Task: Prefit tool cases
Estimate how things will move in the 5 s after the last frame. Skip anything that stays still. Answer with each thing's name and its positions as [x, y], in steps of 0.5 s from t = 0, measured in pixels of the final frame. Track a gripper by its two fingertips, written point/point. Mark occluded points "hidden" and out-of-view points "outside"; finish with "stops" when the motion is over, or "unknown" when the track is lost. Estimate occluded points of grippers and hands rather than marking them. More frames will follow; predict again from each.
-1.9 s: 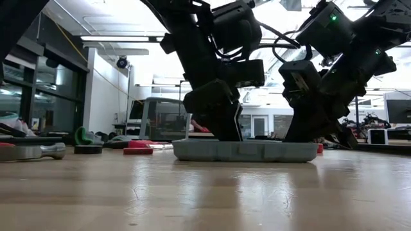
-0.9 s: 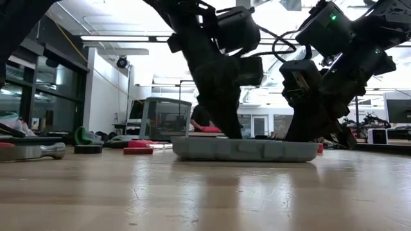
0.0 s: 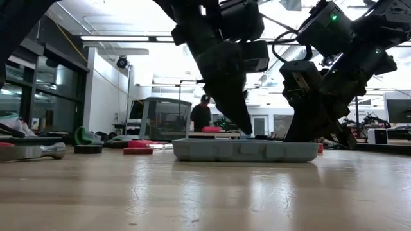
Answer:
gray plastic tool case: [245, 151] [246, 151] [248, 151] [247, 146] [246, 133] [250, 127] [257, 124] [263, 125] [267, 134] [272, 144] [275, 150]
red-handled pliers: hidden hidden hidden hidden [208, 148] [208, 148] [208, 148] [207, 147] [204, 146] [201, 145] [198, 145]
robot's left gripper: [249, 132]/[249, 129] [240, 151]/[237, 152] [244, 161]/[244, 162] [239, 147]/[239, 146] [242, 128]/[243, 128] [248, 124]/[248, 123] [255, 118]/[255, 116] [271, 106]/[272, 105] [270, 107]/[271, 105] [221, 121]/[222, 121] [188, 145]/[189, 146]
robot's right gripper: [288, 153]/[288, 153] [288, 154]/[288, 154] [289, 155]/[289, 155] [289, 155]/[289, 155] [289, 155]/[289, 155] [296, 161]/[296, 161] [303, 165]/[303, 165] [311, 166]/[311, 166] [308, 143]/[308, 143] [306, 141]/[306, 141] [304, 139]/[304, 139]

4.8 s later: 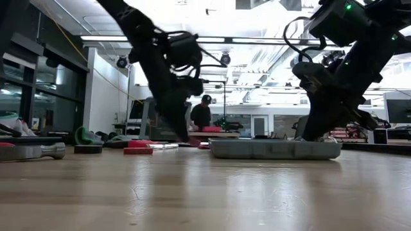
red utility knife: [138, 151] [138, 151] [138, 151] [138, 151] [138, 151] [138, 151] [140, 151] [144, 150] [148, 149] stops
robot's left gripper: [187, 140]/[188, 140] [185, 150]/[188, 152] [186, 128]/[193, 121] [187, 121]/[194, 114] [191, 119]/[196, 115] [159, 129]/[160, 129] [125, 164]/[125, 164] [144, 158]/[144, 158] [130, 116]/[130, 116] [22, 135]/[22, 135] [51, 175]/[51, 175]
robot's right gripper: [304, 140]/[304, 140] [301, 138]/[301, 138] [294, 133]/[294, 133] [292, 126]/[292, 126] [251, 71]/[251, 71] [261, 92]/[261, 92] [264, 104]/[264, 104] [268, 107]/[268, 107] [271, 107]/[271, 107] [284, 113]/[284, 113] [289, 112]/[289, 112]

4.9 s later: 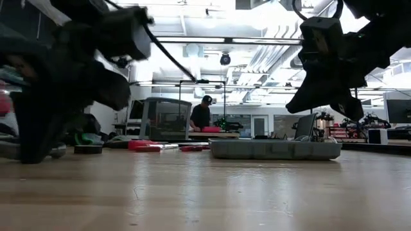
gray plastic tool case: [275, 150] [264, 150] [254, 151] [244, 154] [247, 155] stops
robot's left gripper: [39, 180]/[39, 180] [147, 126]/[147, 126] [218, 109]/[218, 109] [172, 154]/[172, 154] [188, 104]/[188, 104] [156, 106]/[156, 106] [152, 150]/[152, 150] [170, 142]/[170, 142] [161, 119]/[161, 119] [160, 125]/[160, 123] [153, 149]/[151, 148]
robot's right gripper: [288, 112]/[288, 112] [288, 123]/[288, 123] [280, 149]/[280, 149] [284, 151]/[284, 151] [286, 149]/[286, 149] [278, 136]/[278, 136] [278, 137]/[278, 137] [278, 137]/[278, 137] [271, 108]/[271, 108] [274, 115]/[274, 115] [282, 123]/[282, 123]

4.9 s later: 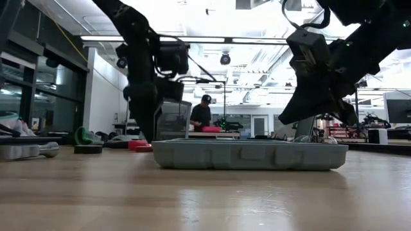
gray plastic tool case: [250, 155] [250, 155] [250, 155] [250, 155] [250, 155] [250, 155] [250, 155] [250, 155] [245, 155] [234, 155] [235, 154]
red utility knife: [148, 149] [148, 149] [148, 149] [148, 149] [146, 148] [150, 139] [186, 121] [205, 120] [226, 117] [236, 140] [240, 137]
robot's left gripper: [154, 144]/[153, 143] [149, 153]/[148, 153] [147, 154]/[147, 152] [145, 157]/[145, 156] [141, 161]/[141, 161] [154, 137]/[154, 136] [212, 102]/[213, 97] [199, 134]/[199, 130] [247, 118]/[249, 112] [240, 147]/[242, 144] [242, 145]/[242, 142]
robot's right gripper: [281, 123]/[281, 123] [286, 124]/[286, 124] [288, 126]/[288, 126] [289, 127]/[289, 127] [289, 128]/[289, 128] [291, 129]/[291, 129] [289, 127]/[289, 127] stops

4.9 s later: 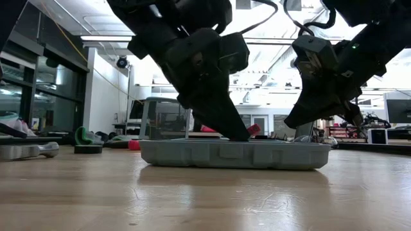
gray plastic tool case: [235, 154] [234, 154] [230, 155] [221, 155] [211, 155] [204, 155] [196, 156] [189, 157] stops
red utility knife: [241, 136] [238, 138] [236, 139] [227, 142] [218, 144] [212, 144] [205, 144] [200, 144] stops
robot's left gripper: [246, 141]/[247, 138] [245, 141]/[246, 139] [240, 142]/[240, 140] [231, 147]/[230, 147] [221, 153]/[218, 153] [214, 155]/[208, 156] [207, 155]/[198, 155] [206, 147]/[194, 145] [205, 111]/[200, 100] [161, 94]/[162, 88] [119, 140]/[120, 134]
robot's right gripper: [287, 126]/[287, 126] [288, 127]/[288, 127] [289, 128]/[289, 128] [288, 128]/[288, 128] [277, 114]/[277, 114] [278, 115]/[278, 115] [281, 118]/[281, 118] [283, 120]/[283, 120] [284, 121]/[284, 121] [243, 102]/[243, 102] [247, 124]/[247, 124]

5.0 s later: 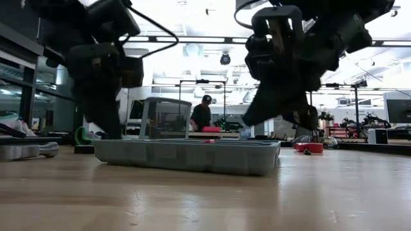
gray plastic tool case: [187, 157] [202, 156] [230, 152] [236, 153] [241, 152] [246, 152] [247, 152] [243, 153] [240, 153] stops
red utility knife: [199, 144] [209, 144] hidden hidden hidden hidden hidden hidden hidden hidden hidden
robot's left gripper: [119, 140]/[120, 134] [118, 158]/[118, 150] [147, 150]/[148, 141] [158, 143]/[160, 134] [206, 99]/[208, 89] [259, 109]/[262, 101] [253, 118]/[255, 115] [253, 134]/[253, 134] [244, 165]/[244, 165] [243, 152]/[243, 152] [250, 117]/[250, 117]
robot's right gripper: [247, 124]/[247, 124] [255, 156]/[255, 156] [244, 132]/[244, 132] [252, 136]/[252, 136] [250, 137]/[250, 137] [265, 138]/[265, 138] [267, 139]/[267, 139] [268, 141]/[268, 141] [268, 163]/[268, 163] [266, 162]/[266, 162] [264, 162]/[264, 162]

